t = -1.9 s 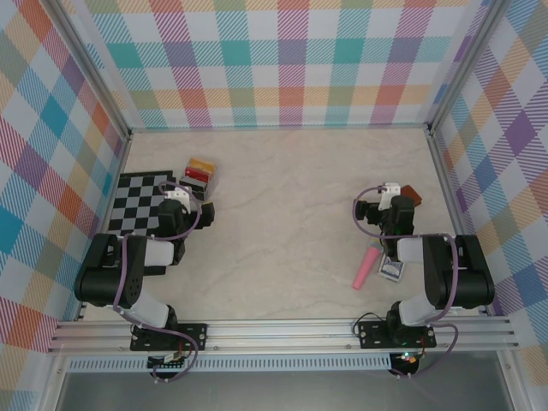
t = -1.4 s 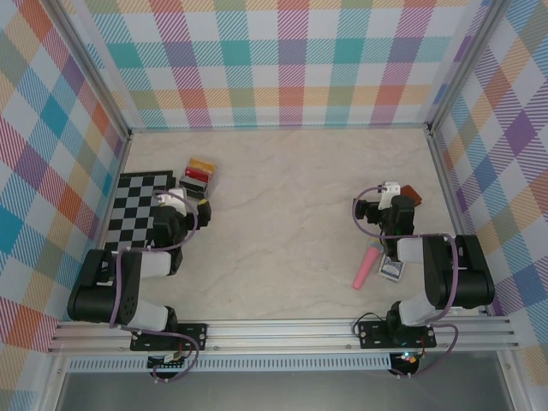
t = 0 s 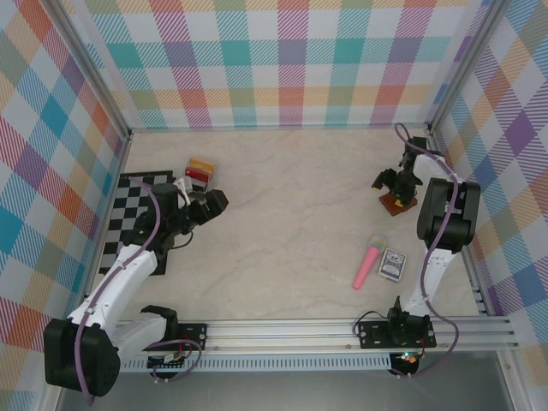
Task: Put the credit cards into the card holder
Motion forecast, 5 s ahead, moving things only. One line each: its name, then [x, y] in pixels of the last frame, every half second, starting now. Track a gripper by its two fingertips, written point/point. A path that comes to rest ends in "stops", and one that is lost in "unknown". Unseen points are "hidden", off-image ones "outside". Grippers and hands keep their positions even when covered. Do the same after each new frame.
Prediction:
brown leather card holder: [398, 201] [351, 215] [312, 234] [307, 243] [294, 258] [292, 260] [292, 260] [292, 260] [292, 259] [295, 256] [295, 255]
robot's left gripper: [204, 211]/[225, 199] [209, 216]/[231, 204] [213, 226]/[235, 214] [228, 236]/[249, 227] [244, 243]/[262, 235] [264, 252]/[282, 247] [278, 254]/[293, 249] [278, 257]/[290, 253] [282, 254]/[286, 253] [286, 250]/[286, 250] [285, 251]/[285, 251]
robot's right gripper: [376, 190]/[393, 201] [325, 207]/[344, 212] [290, 243]/[308, 241] [305, 221]/[320, 223] [287, 249]/[299, 248] [307, 247]/[318, 248] [305, 257]/[311, 258] [301, 260]/[307, 261] [303, 260]/[309, 261] [301, 252]/[311, 254] [292, 256]/[304, 257]

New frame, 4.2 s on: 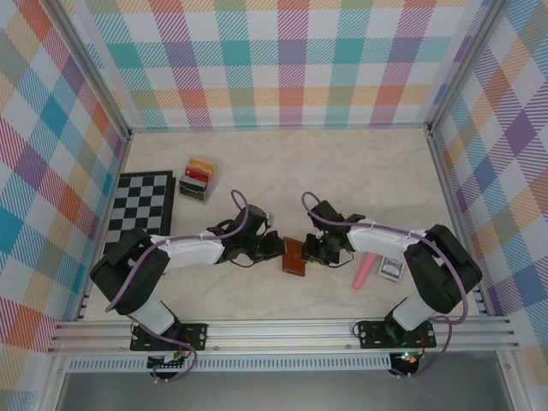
robot's left gripper: [285, 252]/[285, 251] [286, 250]/[286, 250] [285, 251]/[285, 251] [281, 254]/[281, 254] [279, 255]/[280, 255] [259, 257]/[272, 253] [226, 239]/[249, 232] [187, 190]/[213, 175] [179, 166]/[199, 149] [180, 167]/[197, 148] [192, 172]/[206, 153]
robot's right gripper: [304, 258]/[311, 260] [295, 252]/[306, 254] [296, 254]/[303, 254] [315, 254]/[320, 255] [316, 258]/[323, 258] [316, 258]/[326, 257] [308, 241]/[325, 242] [298, 237]/[321, 238] [291, 237]/[316, 238] stops

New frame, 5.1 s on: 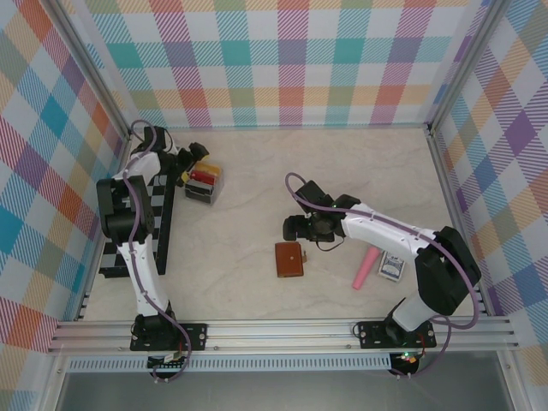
clear box of cards: [204, 182] [232, 200] [259, 212] [271, 216] [276, 218] [276, 218] [279, 217] [291, 216] [295, 216] stops
orange credit card: [207, 171] [236, 188] [265, 202] [278, 206] [283, 207] [283, 207] [287, 207] [300, 208] [306, 210] stops
robot's left gripper: [194, 176]/[209, 157] [221, 192]/[237, 173] [250, 202]/[266, 184] [273, 199]/[290, 182] [247, 193]/[269, 178] [244, 228]/[263, 210] [259, 230]/[276, 211] [275, 222]/[292, 204] [266, 217]/[286, 201] [250, 227]/[272, 212] [251, 229]/[273, 214]
robot's right gripper: [290, 233]/[315, 234] [296, 233]/[320, 237] [306, 232]/[327, 240] [311, 233]/[331, 241] [310, 229]/[330, 237] [306, 227]/[326, 234] [307, 226]/[328, 233] [317, 223]/[337, 231] [316, 209]/[335, 212] [307, 213]/[328, 210] [308, 210]/[328, 205]

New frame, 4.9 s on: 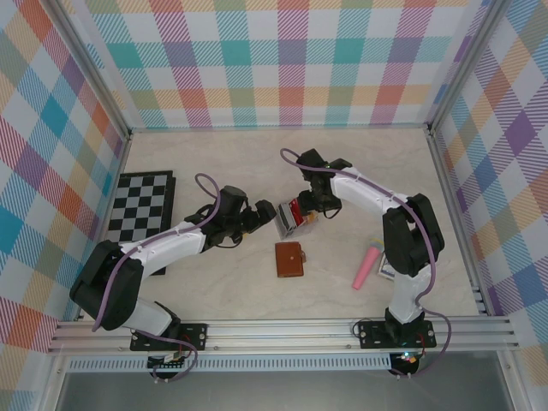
orange credit card: [307, 210] [308, 209] [309, 208] [309, 207] [310, 200] [312, 202] [308, 199] [305, 198] [303, 203] [304, 202] [308, 204]
robot's left gripper: [250, 228]/[272, 214] [252, 232]/[274, 217] [252, 233]/[275, 218] [253, 233]/[276, 218] [257, 227]/[278, 212] [274, 207]/[288, 192] [294, 208]/[302, 196] [300, 199]/[303, 194] [301, 199]/[301, 199] [302, 199]/[302, 199] [297, 204]/[303, 195]
robot's right gripper: [307, 210]/[327, 206] [311, 207]/[328, 202] [313, 204]/[322, 201] [314, 200]/[316, 199] [312, 194]/[313, 194] [320, 201]/[321, 201] [314, 202]/[315, 202] [309, 200]/[310, 201] [315, 199]/[321, 206] [308, 204]/[313, 209] [311, 205]/[312, 205]

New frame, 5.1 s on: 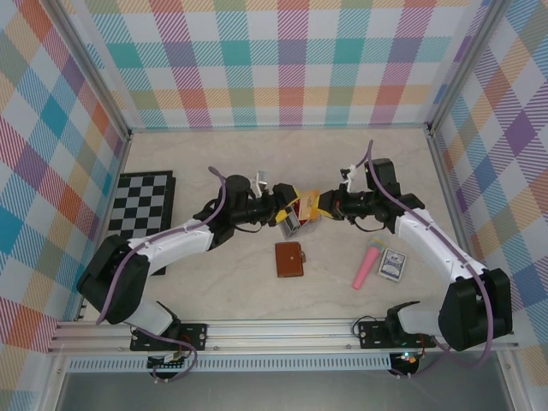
orange credit card: [309, 205] [304, 235] [300, 249] [306, 251] [318, 253] [322, 255] [322, 255] [323, 255] [325, 255] [326, 244] [318, 247]
robot's left gripper: [291, 209]/[300, 196] [252, 233]/[271, 220] [241, 241]/[261, 227] [249, 245]/[272, 235] [272, 254]/[301, 253] [274, 255]/[305, 257] [272, 256]/[300, 258] [269, 248]/[286, 249] [268, 256]/[268, 256] [273, 263]/[273, 263] [274, 262]/[274, 262]
robot's right gripper: [313, 206]/[314, 206] [308, 238]/[309, 238] [298, 246]/[298, 246] [315, 249]/[316, 249] [324, 255]/[324, 255] [326, 256]/[326, 256] [326, 256]/[327, 256] [328, 255]/[328, 255] [329, 255]/[329, 255] [326, 246]/[327, 246] [318, 250]/[319, 250]

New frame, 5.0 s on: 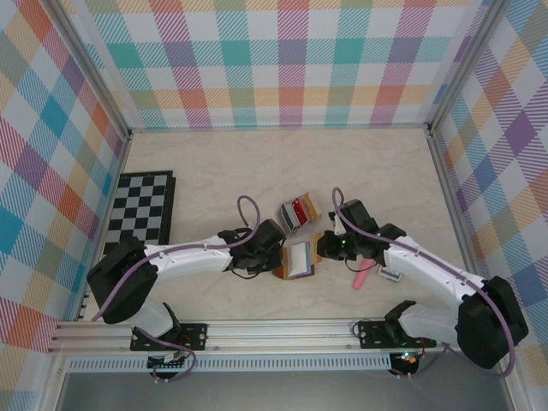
orange credit card: [318, 247] [316, 248] [314, 251] [307, 249] [306, 251] [305, 252] [301, 253] [297, 260] [296, 261] [297, 261] [301, 259]
robot's left gripper: [274, 262]/[274, 262] [275, 262]/[275, 262] [275, 262]/[275, 262] [277, 263]/[277, 263] [277, 263]/[277, 263] [269, 259]/[278, 257] [274, 263]/[274, 263] [276, 263]/[276, 263] [260, 263]/[273, 260] [264, 267]/[272, 266] [269, 266]/[273, 265]
robot's right gripper: [318, 250]/[319, 250] [315, 250]/[316, 250] [313, 253]/[313, 253] [306, 252]/[307, 252] [298, 256]/[299, 256] [301, 260]/[302, 260] [300, 256]/[301, 256] [298, 261]/[299, 261] [299, 263]/[299, 263] [299, 262]/[299, 262] [303, 260]/[303, 260]

